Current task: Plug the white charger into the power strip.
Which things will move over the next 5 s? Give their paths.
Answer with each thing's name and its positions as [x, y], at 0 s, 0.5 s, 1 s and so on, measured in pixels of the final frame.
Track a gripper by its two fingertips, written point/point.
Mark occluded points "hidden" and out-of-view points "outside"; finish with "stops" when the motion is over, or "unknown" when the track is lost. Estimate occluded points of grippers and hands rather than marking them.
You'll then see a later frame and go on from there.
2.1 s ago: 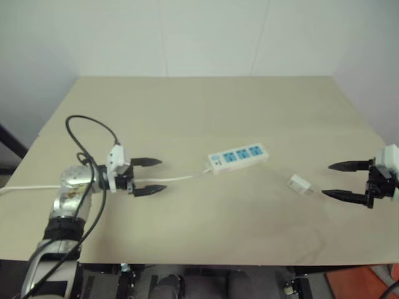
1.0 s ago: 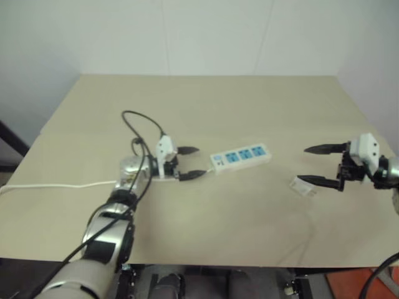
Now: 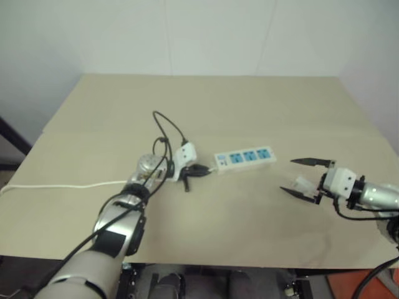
white power strip with blue sockets: [245, 159] [219, 166] [218, 170] [217, 170] [216, 170] [216, 167] [218, 166] [219, 167] [217, 169] stops
white charger: [305, 187] [296, 183] [296, 183] [295, 183] [295, 183] [293, 180] [303, 185] [306, 187] [295, 181] stops
left gripper: [209, 168]/[211, 173] [183, 173]/[185, 177] [186, 166]/[191, 182] [189, 160]/[197, 183] [194, 162]/[201, 183] [194, 161]/[201, 180] [196, 159]/[203, 179] [196, 160]/[204, 180] [195, 162]/[202, 181] stops
right gripper: [290, 161]/[279, 187] [281, 169]/[269, 194] [282, 168]/[269, 193] [285, 167]/[272, 192] [289, 166]/[275, 190] [294, 151]/[282, 176] [279, 128]/[276, 143] [273, 140]/[270, 150] [288, 153]/[282, 169] [284, 164]/[276, 180] [284, 170]/[274, 185]

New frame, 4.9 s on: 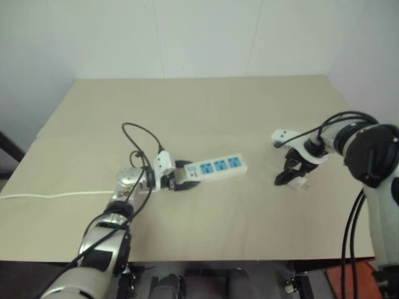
white power strip with blue sockets: [216, 169] [216, 169] [216, 169] [216, 176] [217, 184] [218, 187] [219, 188] [224, 188] stops
white charger: [297, 181] [297, 182] [297, 181] [271, 168] [245, 155] [234, 149] [219, 163] [216, 153] [214, 166] [211, 168] [214, 170]
left gripper: [193, 162]/[201, 182] [193, 162]/[201, 182] [193, 162]/[201, 182] [194, 167]/[199, 188] [194, 172]/[197, 194] [195, 175]/[198, 197] [196, 176]/[199, 197] [201, 176]/[203, 197] stops
right gripper: [284, 169]/[274, 184] [285, 173]/[274, 186] [287, 173]/[281, 182] [264, 159]/[258, 168] [240, 145]/[236, 154] [230, 138]/[225, 148] [213, 153]/[210, 163] [209, 141]/[208, 148] [207, 155]/[205, 162] [204, 158]/[203, 165] [207, 159]/[206, 167]

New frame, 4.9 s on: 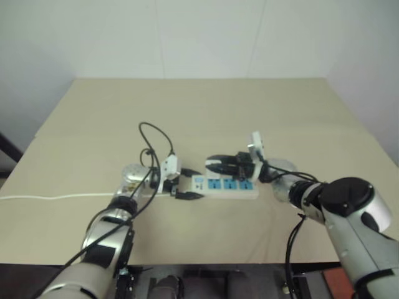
white charger: [213, 169] [215, 171] [215, 174] [214, 175] [212, 176] [212, 177] [213, 178] stops
right gripper: [207, 158]/[205, 166] [209, 161]/[208, 168] [209, 164]/[207, 173] [207, 165]/[206, 173] [206, 166]/[204, 174] [205, 167]/[203, 176] [207, 167]/[203, 183] [209, 168]/[204, 190] [221, 164]/[218, 183] [214, 162]/[213, 182] [213, 168]/[210, 177]

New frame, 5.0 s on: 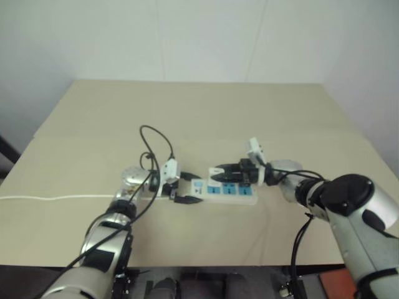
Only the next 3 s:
left gripper: [201, 178]/[203, 200] [199, 178]/[201, 199] [198, 178]/[199, 200] [199, 179]/[201, 200] [200, 178]/[201, 204] [183, 169]/[181, 196] [171, 166]/[168, 193]
right gripper: [213, 168]/[210, 177] [211, 169]/[208, 179] [208, 171]/[205, 181] [209, 171]/[205, 190] [214, 169]/[211, 192] [255, 163]/[254, 189] [280, 161]/[281, 188]

